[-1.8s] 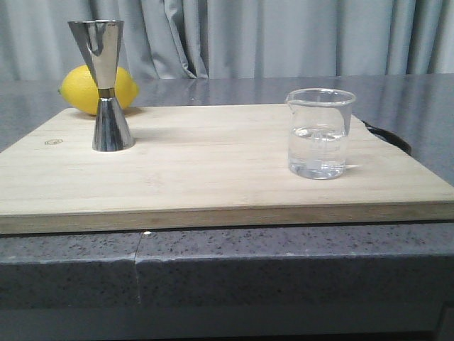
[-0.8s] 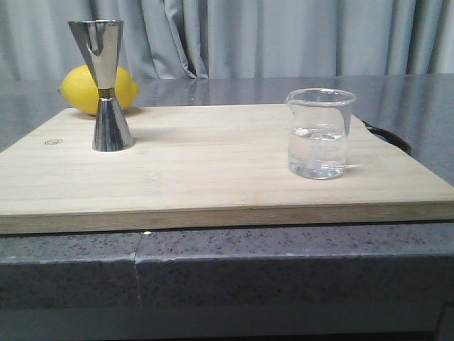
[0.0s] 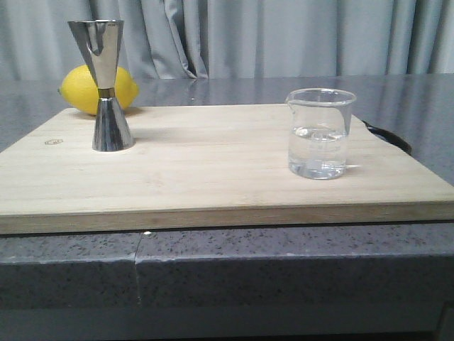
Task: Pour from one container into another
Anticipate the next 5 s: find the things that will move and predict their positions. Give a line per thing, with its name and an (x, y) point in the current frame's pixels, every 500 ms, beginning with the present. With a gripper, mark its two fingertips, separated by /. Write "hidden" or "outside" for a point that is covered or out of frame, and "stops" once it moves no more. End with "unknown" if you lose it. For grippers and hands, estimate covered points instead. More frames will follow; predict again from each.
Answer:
robot's left gripper: outside outside outside outside (8, 14)/(25, 12) outside/(33, 34) outside/(37, 70) (57, 91)/(96, 88) (97, 97)/(134, 94) (110, 92)/(147, 90) (95, 93)/(132, 92)
robot's right gripper: outside outside outside outside outside outside (416, 96)/outside (407, 100)/outside (407, 101)/outside (407, 99)/outside (407, 96)/outside

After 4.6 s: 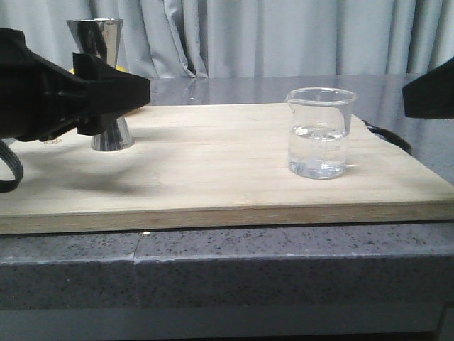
steel jigger: (104, 84) (104, 84) (104, 84) (104, 84) (104, 84) (110, 84) (116, 84) (119, 70) (123, 41) (127, 26) (130, 27)
robot's left gripper: (108, 92)/(145, 90) (96, 94)/(132, 92) (110, 94)/(146, 93) (118, 98)/(154, 98) (121, 98)/(151, 98) (130, 97)/(141, 97) (143, 97)/(153, 97) (148, 84)/(158, 83) (147, 27)/(157, 24) (152, 31)/(162, 28) (154, 33)/(164, 30)
robot's right gripper: (407, 98)/outside (407, 95)/outside (407, 95)/outside (407, 95)/outside (407, 95)/outside (407, 95)/outside (395, 110)/(441, 102) (350, 122)/(394, 110) (318, 127)/(362, 112) (300, 128)/(343, 113) (289, 126)/(332, 110)

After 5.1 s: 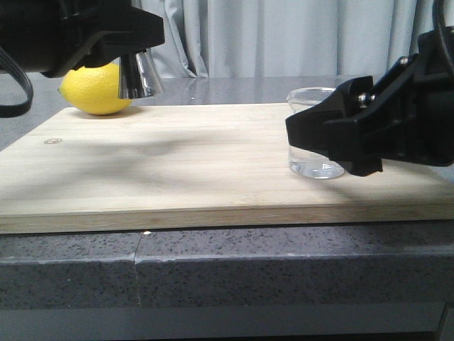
steel jigger: (130, 28) (130, 28) (130, 28) (130, 28) (130, 28) (134, 30) (142, 46) (149, 57) (150, 59) (151, 61) (153, 63)
small glass beaker: (319, 133) (319, 133) (319, 133) (319, 133) (321, 131) (306, 104) (260, 41) hidden hidden hidden hidden
robot's left gripper: (154, 33)/(164, 30) (154, 33)/(164, 30) (154, 34)/(163, 31) (154, 34)/(163, 31) (154, 34)/(163, 31) (155, 36)/(165, 33) (169, 58)/(177, 56) (176, 68)/(185, 67) (177, 69)/(186, 68) (178, 71)/(187, 69) (182, 75)/(190, 74)
robot's right gripper: (289, 125)/(332, 110) (287, 121)/(330, 106) (278, 129)/(320, 113) (273, 134)/(315, 118) (278, 131)/(310, 119) (272, 108)/(305, 98) (220, 35)/(251, 25) outside outside outside outside

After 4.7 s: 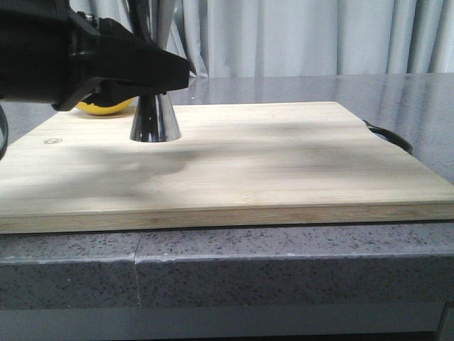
steel jigger: (152, 63) (153, 64) (154, 65) (155, 66) (155, 66) (156, 67) (156, 68) (158, 70) stops
robot's left gripper: (180, 73)/(189, 72) (182, 75)/(190, 74) (182, 75)/(190, 74) (182, 75)/(190, 74) (182, 76)/(191, 75) (183, 76)/(191, 76) (183, 76)/(191, 76) (185, 80)/(193, 79) stops

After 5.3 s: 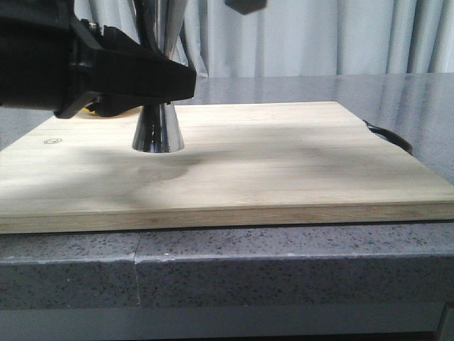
steel jigger: (159, 72) (159, 72) (159, 72) (159, 72) (159, 72) (159, 72) (159, 72) (159, 72) (139, 62) (115, 40) (128, 65)
small glass beaker: hidden hidden (330, 17) (326, 81) (316, 89) (311, 93) stops
robot's left gripper: (186, 81)/(194, 81) (186, 81)/(194, 81) (186, 81)/(194, 81) (186, 81)/(194, 81) (186, 81)/(194, 81) (186, 81)/(194, 81) (186, 81)/(194, 81) (186, 81)/(194, 81) (169, 77)/(177, 77) (142, 48)/(150, 47) (158, 83)/(165, 83)
robot's right gripper: outside outside (302, 2)/outside (295, 86)/(322, 79) (285, 95)/(311, 89) (285, 95)/(311, 89) (281, 100)/(316, 92) (277, 90)/(323, 79) outside outside outside

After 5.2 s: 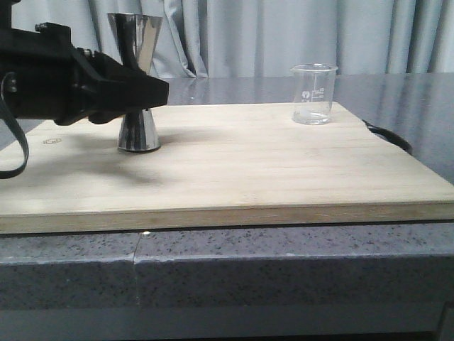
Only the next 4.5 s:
steel jigger: (136, 80) (133, 70) (137, 77) (140, 80) stops
robot's left gripper: (162, 92)/(169, 92) (158, 78)/(166, 78) (164, 85)/(171, 86) (167, 90)/(174, 91) stops

